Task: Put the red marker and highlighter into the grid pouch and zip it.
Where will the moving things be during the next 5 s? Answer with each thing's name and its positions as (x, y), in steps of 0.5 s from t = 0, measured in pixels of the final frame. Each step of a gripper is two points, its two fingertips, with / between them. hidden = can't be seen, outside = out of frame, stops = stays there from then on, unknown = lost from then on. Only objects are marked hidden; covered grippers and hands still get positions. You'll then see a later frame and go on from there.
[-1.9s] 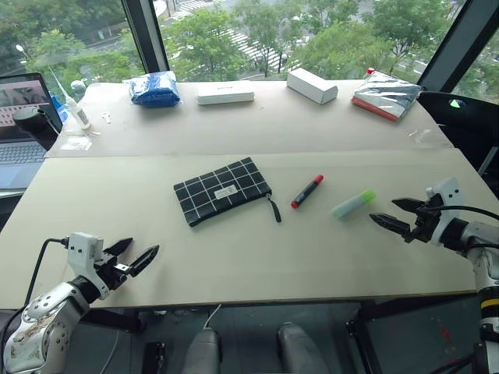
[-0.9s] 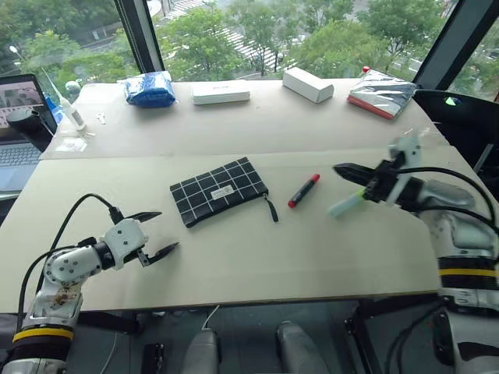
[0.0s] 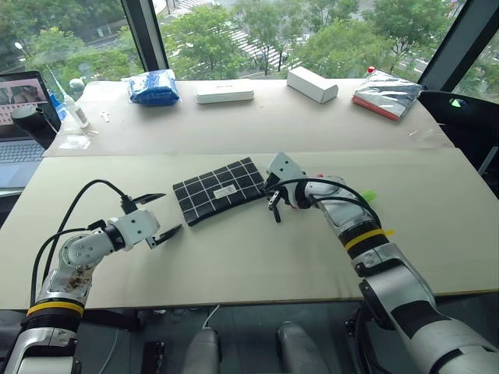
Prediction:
black grid zipper pouch: (223, 191) (223, 191) (223, 191) (225, 190) (226, 190) (226, 188) (226, 185) (225, 181) (230, 178) (234, 176) (237, 175)
left gripper: (166, 194)/(182, 224) (177, 191)/(191, 223) (179, 190)/(190, 222) (179, 192)/(185, 226) (192, 184)/(199, 216) (202, 184)/(207, 209) (206, 193)/(211, 204) (211, 196)/(215, 199) (213, 193)/(217, 195) (215, 189)/(219, 192) (218, 188)/(222, 190)
right gripper: (261, 185)/(261, 190) (259, 189)/(260, 193) (258, 189)/(259, 193) (260, 188)/(260, 192) (260, 187)/(260, 192) (261, 187)/(259, 192) (261, 186)/(257, 193) (266, 173)/(257, 180) (272, 172)/(262, 180) (278, 172)/(266, 179) (276, 179)/(265, 185)

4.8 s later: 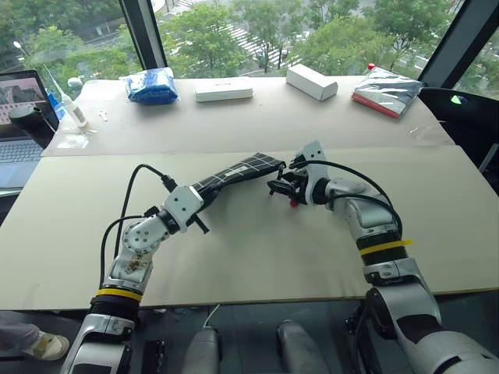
black grid zipper pouch: (238, 175) (236, 177) (237, 177) (241, 176) (245, 177) (248, 179) (247, 180) (245, 181) stops
left gripper: (218, 187)/(221, 189) (218, 189)/(222, 191) (220, 189)/(224, 191) (224, 187)/(228, 190) (228, 189)/(232, 191) (231, 193)/(235, 196) (231, 196)/(235, 199) (229, 197)/(234, 200) (228, 196)/(232, 199) stops
right gripper: (279, 176)/(267, 183) (270, 182)/(263, 188) (256, 189)/(251, 194) (234, 196)/(230, 202) (274, 176)/(263, 191) (333, 188)/(320, 192) (353, 200)/(337, 200) (354, 200)/(339, 201) (353, 203)/(342, 203) (348, 206)/(340, 206) (343, 206)/(336, 206)

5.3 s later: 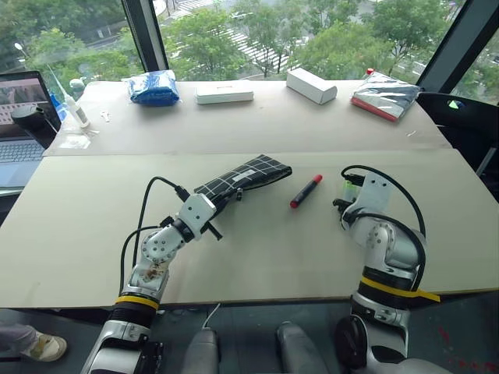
black grid zipper pouch: (242, 180) (247, 179) (247, 180) (247, 180) (243, 181) (242, 181) (245, 182) (239, 175) (247, 193) (245, 192) (243, 190)
green highlighter: (349, 199) (309, 125) (303, 164) (302, 186) (301, 183) (287, 182) (258, 189) (253, 189) (264, 193) hidden hidden
left gripper: (226, 193)/(231, 196) (228, 192)/(232, 195) (227, 192)/(232, 195) (227, 193)/(232, 196) (228, 195)/(232, 198) (229, 198)/(233, 201) (229, 199)/(234, 202) (230, 196)/(235, 199) (235, 206)/(239, 210) stops
right gripper: (345, 204)/(338, 204) (320, 130)/(313, 139) (314, 163)/(310, 174) (313, 180)/(311, 194) (313, 179)/(308, 192) (299, 176)/(295, 190) (270, 177)/(270, 190) (257, 178)/(260, 191) (273, 179)/(264, 201) (296, 178)/(286, 190) (318, 177)/(308, 178)

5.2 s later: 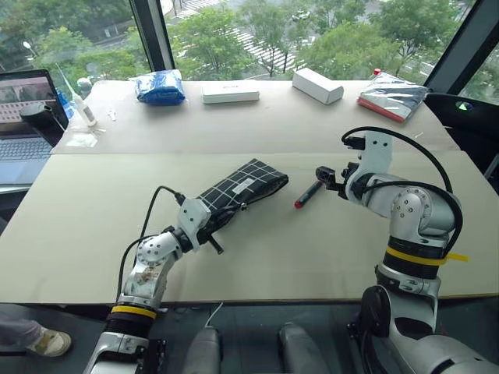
black grid zipper pouch: (242, 189) (246, 188) (247, 187) (247, 187) (247, 187) (249, 187) (251, 188) (254, 189) stops
red and black marker: (307, 192) (307, 192) (307, 192) (306, 192) (312, 196) (309, 195) (305, 193) (296, 193) (279, 192) hidden hidden
left gripper: (232, 208)/(236, 211) (234, 204)/(238, 207) (234, 203)/(238, 206) (235, 203)/(239, 206) (235, 203)/(239, 206) (235, 202)/(239, 205) (236, 201)/(239, 204) (239, 202)/(242, 205) stops
right gripper: (327, 176)/(317, 174) (322, 184)/(311, 182) (314, 191)/(301, 190) (305, 197)/(292, 197) (313, 199)/(304, 199) (310, 194)/(304, 198) (307, 190)/(305, 197) (299, 189)/(298, 196) (278, 187)/(278, 196) (262, 180)/(259, 198) (292, 162)/(287, 186)

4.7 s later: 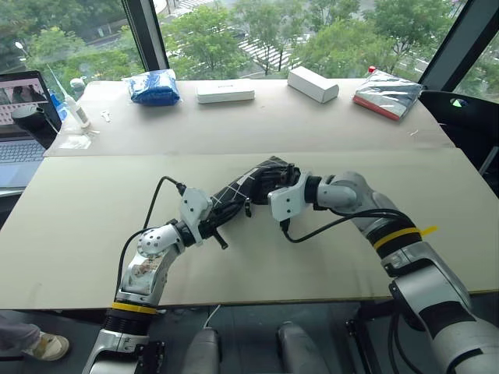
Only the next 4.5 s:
black grid zipper pouch: (255, 185) (257, 190) (258, 192) (259, 191) (260, 190) (263, 191) (265, 192) (287, 214) (282, 210) (281, 210)
left gripper: (241, 202)/(244, 205) (242, 203)/(245, 206) (243, 203)/(246, 206) (244, 202)/(247, 205) (244, 201)/(247, 204) (246, 203)/(249, 206) (247, 205)/(250, 208) (261, 213)/(265, 223) (246, 206)/(260, 235) (186, 194)/(207, 203)
right gripper: (259, 175)/(254, 199) (296, 170)/(291, 193) (265, 218)/(259, 234) (257, 212)/(253, 221) (256, 206)/(253, 210) (287, 200)/(280, 211) (319, 194)/(306, 211) (367, 205)/(356, 224) (366, 215)/(355, 234) (373, 207)/(361, 224)

